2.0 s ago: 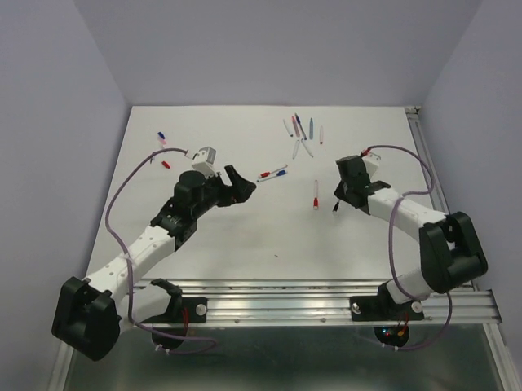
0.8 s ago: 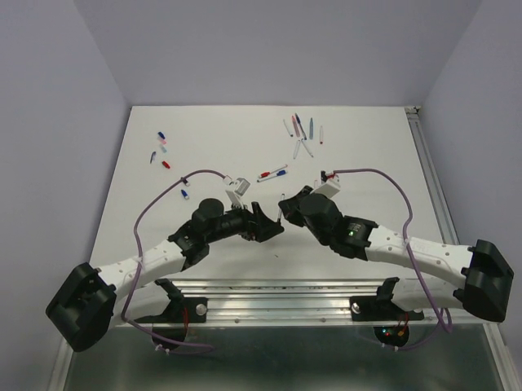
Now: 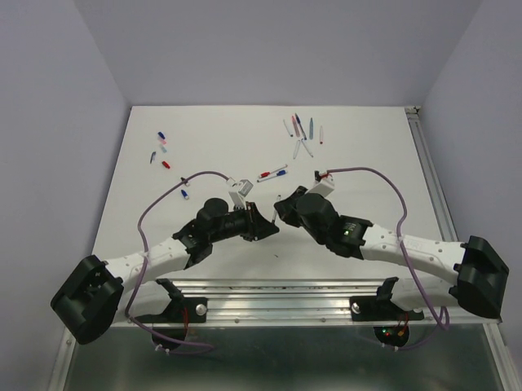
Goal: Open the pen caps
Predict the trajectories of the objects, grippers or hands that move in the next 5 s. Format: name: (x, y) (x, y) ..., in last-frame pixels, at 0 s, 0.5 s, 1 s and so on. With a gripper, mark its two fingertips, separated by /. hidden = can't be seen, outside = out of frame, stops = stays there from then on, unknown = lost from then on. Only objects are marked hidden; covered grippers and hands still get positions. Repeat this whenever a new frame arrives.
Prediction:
black pen cap: (272, 225) hidden (258, 226) (259, 246) hidden hidden hidden (213, 188) hidden hidden hidden
white pen with black tip: (276, 209) (277, 204) (261, 176) (320, 134) hidden hidden hidden (303, 164) stops
robot's left gripper: (277, 227)/(278, 227) (276, 223)/(278, 224) (261, 227)/(262, 227) (262, 248)/(264, 248) (235, 204)/(237, 203) (216, 186)/(219, 184) (206, 187)/(211, 184) (200, 186)/(220, 176) (212, 189)/(232, 181) (217, 193)/(235, 185) (236, 201)/(254, 197)
robot's right gripper: (275, 204)/(277, 205) (270, 208)/(270, 208) (258, 181)/(259, 181) (312, 142)/(313, 143) (299, 156)/(300, 157) (301, 165)/(302, 165) (304, 165)/(308, 165) (302, 158)/(314, 159) (307, 175)/(332, 179) (314, 188)/(323, 189) (318, 195)/(318, 195)

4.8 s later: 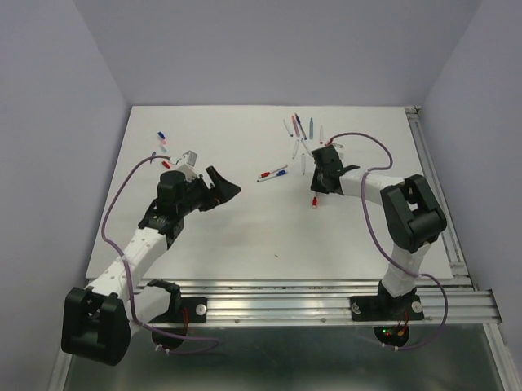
red pen cap: (314, 203) hidden hidden hidden hidden hidden hidden hidden hidden (202, 184) (201, 184)
white pen with red tip: (316, 191) (294, 203) (287, 207) (289, 206) (293, 189) (309, 161) (319, 157) (320, 164) stops
robot's left gripper: (222, 195)/(240, 188) (267, 220)/(283, 223) (289, 223)/(290, 223) (292, 223)/(293, 223) (290, 222)/(291, 222) (288, 262)/(290, 263) (255, 219)/(257, 219) (220, 188)/(222, 187) (204, 180)/(206, 179) (200, 185)/(205, 182) (193, 186)/(214, 175)
robot's right gripper: (317, 187)/(317, 187) (294, 203)/(294, 203) (284, 203)/(284, 203) (284, 200)/(290, 204) (284, 198)/(284, 198) (328, 141)/(329, 142) (321, 150)/(322, 151) (318, 160)/(319, 160) (321, 162)/(323, 163) (318, 160)/(327, 163) (309, 153)/(333, 160)

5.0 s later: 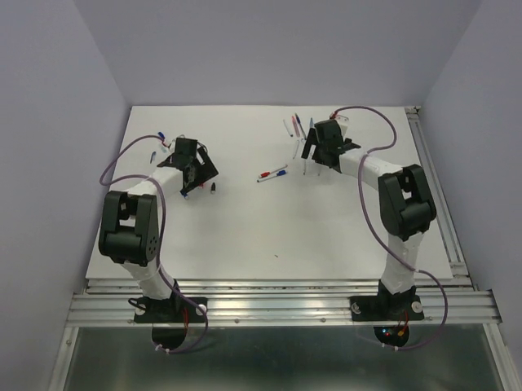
blue pen cap: (281, 173) hidden hidden hidden hidden hidden hidden hidden hidden hidden (273, 194)
white pen with blue tip: (269, 178) (269, 178) (269, 178) (269, 178) (274, 181) (283, 188) (288, 190) hidden hidden hidden (272, 206)
red pen cap: (264, 174) (264, 174) (264, 174) (265, 175) (265, 175) hidden hidden hidden (276, 187) stops
robot's left gripper: (193, 186)/(214, 175) (208, 197)/(229, 186) (207, 197)/(228, 187) (208, 197)/(229, 186) (208, 196)/(229, 186) (207, 196)/(229, 185) (208, 196)/(229, 185) (208, 195)/(229, 185) (208, 194)/(229, 184) (214, 192)/(234, 183) (239, 195)/(256, 189)
robot's right gripper: (309, 153)/(333, 160) (274, 165)/(299, 171) (271, 173)/(293, 181) (269, 169)/(290, 176) (275, 171)/(288, 175) (284, 178)/(291, 180) (285, 185)/(297, 187) (283, 194)/(294, 195) (288, 197)/(290, 197) (301, 206)/(303, 206) (271, 212)/(272, 212)

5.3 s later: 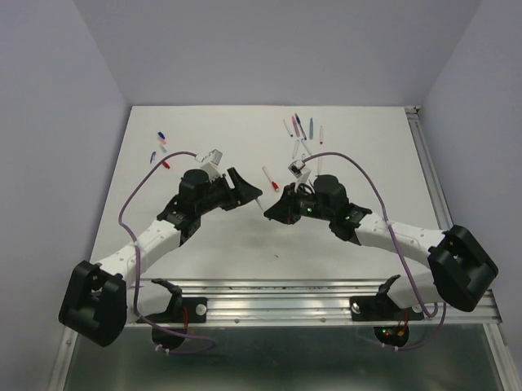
white pen with blue tip: (262, 208) (262, 208) (262, 215) (262, 254) (268, 246) (299, 191) (303, 178) (303, 178) (303, 178) (303, 178) hidden
red pen cap: (276, 187) (276, 187) (276, 187) (276, 187) (276, 187) (276, 187) (276, 187) (276, 187) (276, 187) (276, 187) (277, 208)
white pen with red tip: (268, 176) (268, 176) (268, 176) (268, 176) (268, 176) (268, 176) (268, 176) (268, 176) (268, 176) (268, 176) (276, 193)
robot's left gripper: (248, 195)/(261, 191) (258, 194)/(260, 193) (257, 193)/(260, 192) (226, 170)/(228, 168) (208, 174)/(211, 173) (204, 200)/(207, 198) (200, 200)/(212, 193) (198, 189)/(218, 177) (199, 189)/(219, 177) (201, 190)/(221, 179) (231, 202)/(250, 198)
robot's right gripper: (263, 214)/(264, 213) (261, 218)/(264, 216) (256, 214)/(257, 213) (262, 263)/(262, 262) (267, 253)/(268, 252) (295, 198)/(296, 198) (303, 185)/(304, 185) (295, 180)/(309, 181) (267, 173)/(281, 168) (270, 176)/(271, 175) (276, 192)/(277, 192)

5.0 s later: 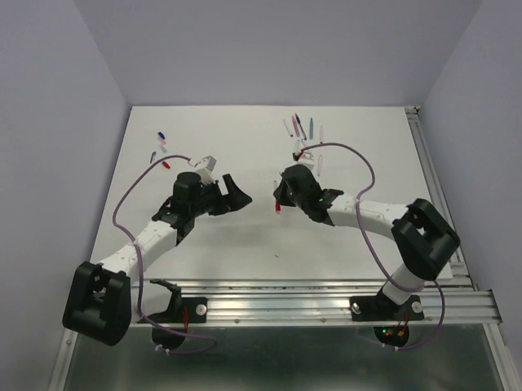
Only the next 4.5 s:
red pen cap: (277, 208) (263, 210) (261, 210) (261, 217) (260, 233) (240, 194) hidden hidden (237, 195) (237, 195)
white pen with red tip: (276, 193) (263, 196) (263, 193) (261, 195) hidden hidden hidden (312, 173) stops
robot's left gripper: (231, 202)/(250, 198) (262, 215)/(274, 217) (267, 217)/(268, 217) (263, 217)/(265, 217) (267, 247)/(269, 247) (241, 197)/(243, 196) (237, 198)/(240, 197) (230, 199)/(243, 194) (220, 188)/(243, 180) (175, 189)/(196, 172)
robot's right gripper: (276, 192)/(277, 192) (262, 195)/(262, 196) (260, 195)/(263, 196) (255, 194)/(256, 194) (302, 137)/(304, 137) (320, 161)/(322, 162) (315, 172)/(317, 172) (310, 171)/(317, 172) (313, 160)/(331, 164) (345, 172)/(369, 184)

